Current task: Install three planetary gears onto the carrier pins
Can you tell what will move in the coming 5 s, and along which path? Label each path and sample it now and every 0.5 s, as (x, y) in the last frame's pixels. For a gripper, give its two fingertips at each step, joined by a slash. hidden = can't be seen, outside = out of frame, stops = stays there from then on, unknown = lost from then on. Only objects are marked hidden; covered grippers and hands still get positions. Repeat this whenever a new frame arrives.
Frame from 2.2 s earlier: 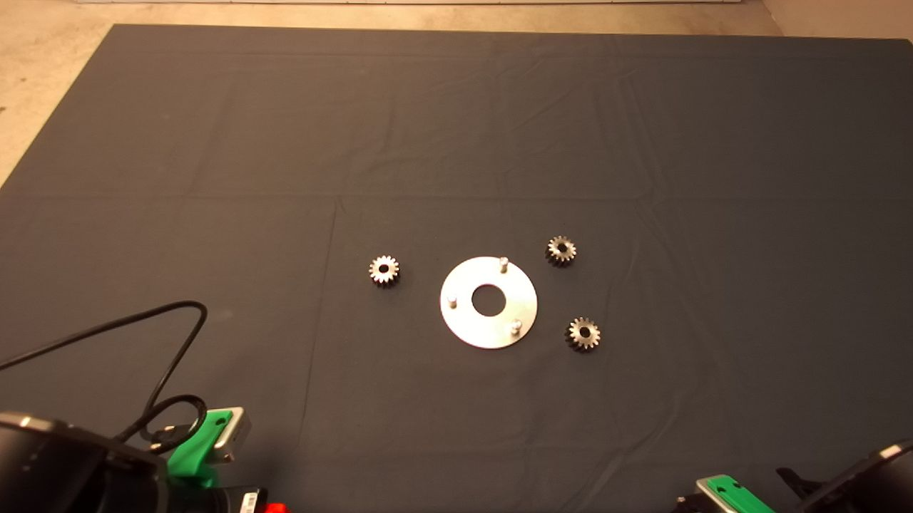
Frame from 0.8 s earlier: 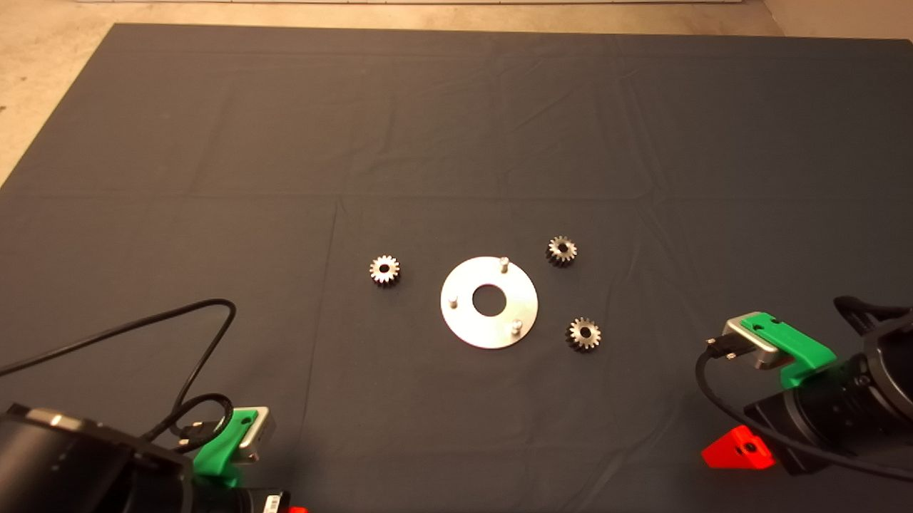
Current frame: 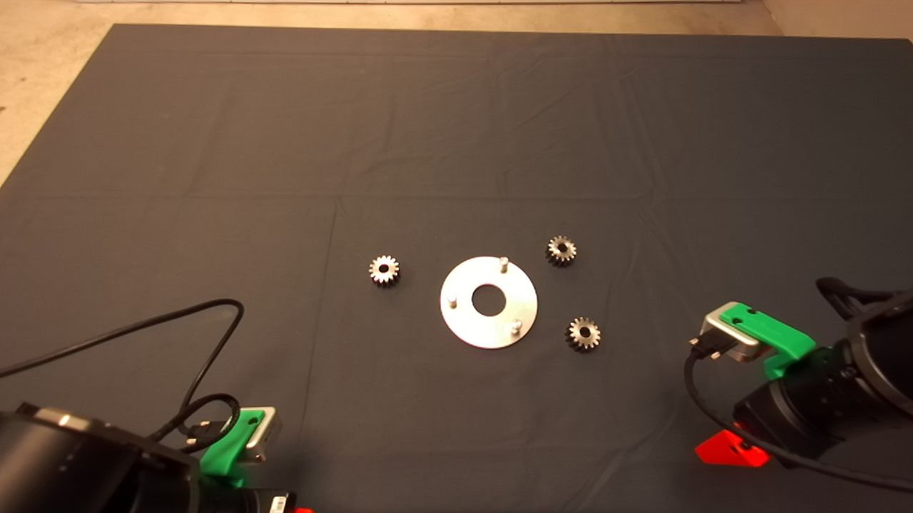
robot's right gripper: (712, 455)/(772, 412) (650, 407)/(704, 367) (622, 383)/(674, 344) (603, 380)/(652, 342) (585, 367)/(634, 330) (576, 365)/(624, 329) (572, 369)/(620, 334) (568, 362)/(615, 325) (567, 365)/(610, 331) (568, 361)/(605, 332) (569, 350)/(600, 326)

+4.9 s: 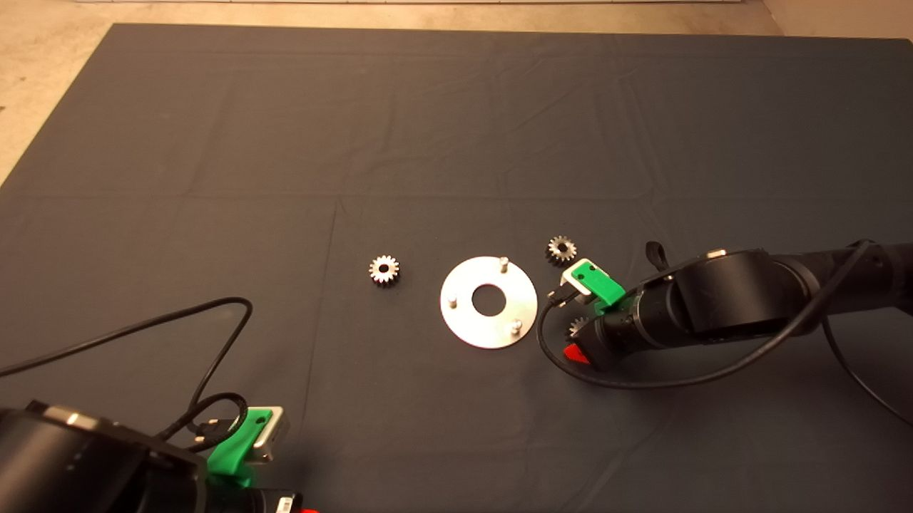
small metal gear: (583, 333) (583, 333) (583, 333) (581, 333) (579, 332) (577, 331) (575, 330) (574, 330) (571, 329) (567, 307) (565, 279)
robot's right gripper: (569, 350)/(601, 326) (572, 346)/(598, 326) (574, 347)/(596, 330) (575, 349)/(593, 335) (572, 347)/(590, 333) (566, 346)/(587, 330) (567, 345)/(586, 330) (568, 344)/(585, 331) (562, 345)/(579, 331) (554, 313)/(572, 299) (558, 287)/(577, 272)

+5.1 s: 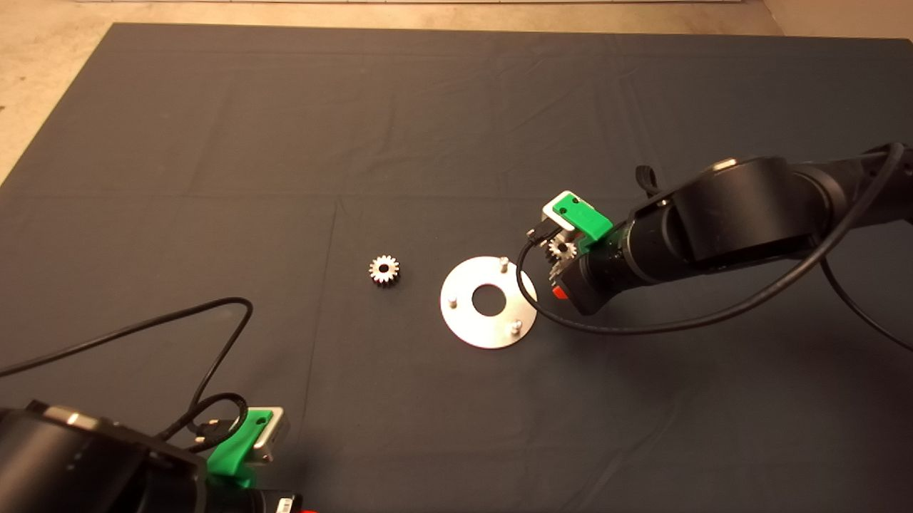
small metal gear: (565, 275) (545, 294) (519, 306) (511, 307) (515, 313) (516, 322) (516, 328) (516, 332) (516, 331) (516, 318) (516, 305)
robot's right gripper: (559, 287)/(577, 272) (537, 309)/(555, 294) (514, 318)/(531, 302) (505, 320)/(521, 303) (509, 331)/(525, 314) (509, 340)/(525, 322) (510, 344)/(525, 326) (509, 348)/(524, 330) (509, 347)/(524, 329) (510, 327)/(526, 309) (511, 320)/(526, 303)

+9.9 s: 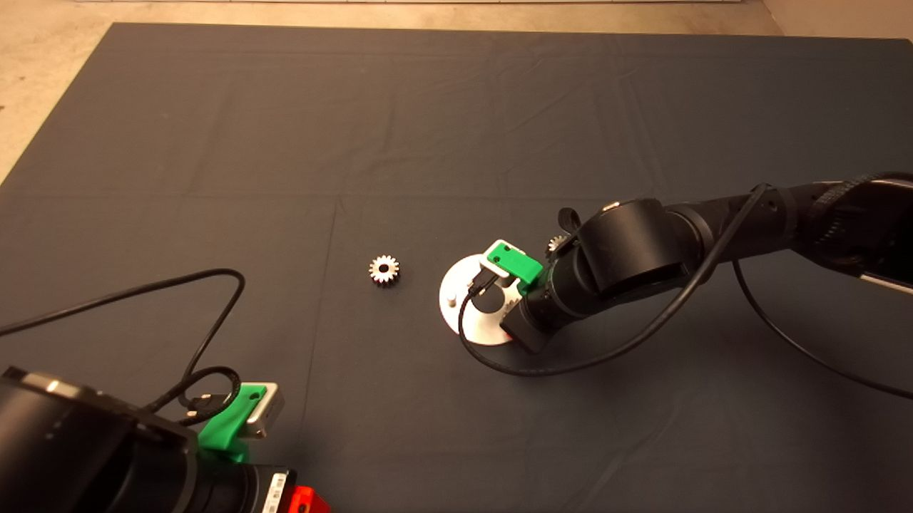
robot's right gripper: (510, 330)/(525, 313) (509, 331)/(525, 314) (507, 334)/(523, 317) (506, 332)/(522, 315) (503, 331)/(522, 311) (502, 323)/(521, 302) (515, 302)/(535, 281) (569, 288)/(591, 267) (584, 277)/(615, 252) (579, 264)/(618, 237) (557, 265)/(595, 236)

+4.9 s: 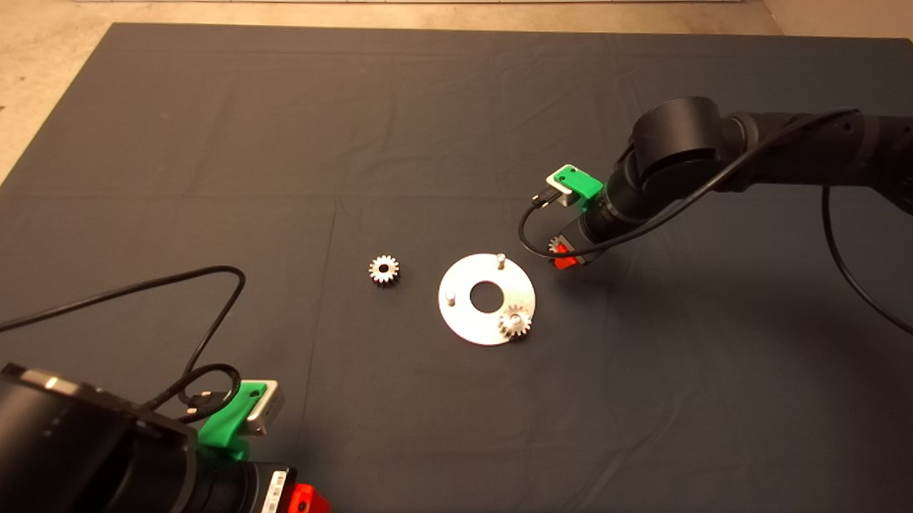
robot's right gripper: (562, 264)/(600, 235) (556, 265)/(594, 236) (551, 264)/(589, 238) (548, 273)/(586, 247) (542, 271)/(578, 247) (547, 271)/(578, 252) (551, 267)/(578, 252) (554, 266)/(576, 253) (547, 262)/(565, 252) stops

